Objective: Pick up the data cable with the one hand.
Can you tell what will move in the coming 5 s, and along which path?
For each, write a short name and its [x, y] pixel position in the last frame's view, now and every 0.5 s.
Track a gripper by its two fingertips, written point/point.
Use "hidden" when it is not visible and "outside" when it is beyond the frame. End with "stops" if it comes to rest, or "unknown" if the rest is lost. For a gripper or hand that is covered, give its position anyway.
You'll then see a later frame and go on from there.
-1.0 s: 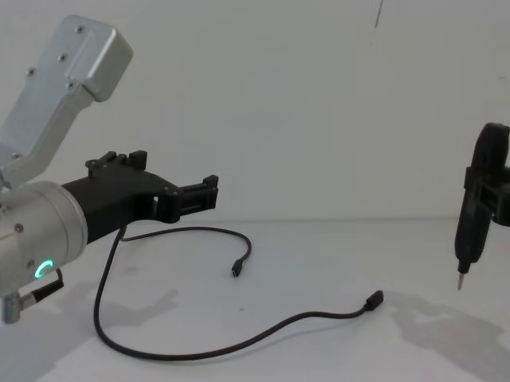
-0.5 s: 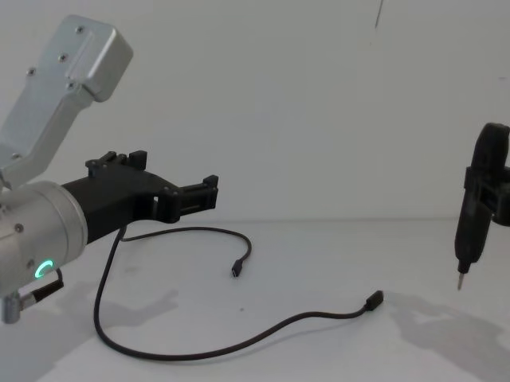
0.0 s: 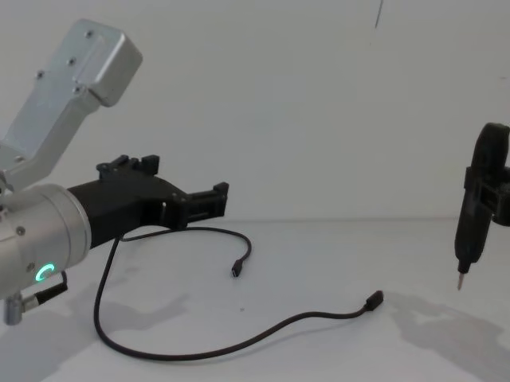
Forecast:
left gripper: [153, 163]/[223, 190] [194, 187]/[257, 224] [245, 234]/[300, 288] [277, 274]/[329, 337] [283, 295]/[339, 354] [286, 308]/[342, 358] [287, 314]/[340, 355] [287, 321]/[337, 352] [289, 314]/[329, 337] [292, 309]/[321, 325] [302, 313]/[313, 321]

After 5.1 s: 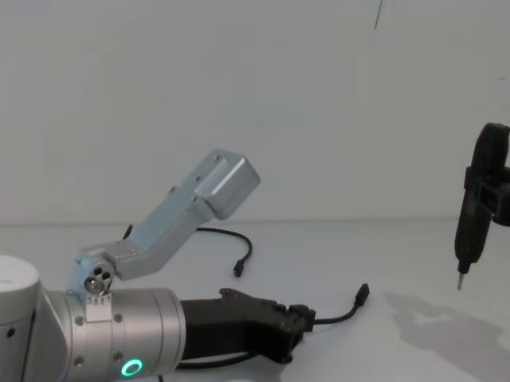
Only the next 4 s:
black data cable: [214, 302] [213, 303] [212, 272] [203, 261] [196, 259] [194, 262] stops
black voltage tester pen: [481, 197] [481, 197] [481, 197] [481, 197] [477, 188] [460, 160] [437, 139] [423, 138] [408, 136]
left gripper: [304, 314]/[312, 320] [299, 322]/[307, 328] [294, 251]/[301, 257] [276, 233]/[282, 239] [264, 230]/[269, 237] [259, 234]/[265, 241] stops
right gripper: [468, 179]/[481, 177] [468, 179]/[481, 177] [468, 179]/[481, 177] [468, 179]/[481, 177] [465, 169]/[478, 167] [449, 140]/[463, 140] [426, 118]/[441, 119] [413, 116]/[427, 117] [399, 113]/[413, 114]

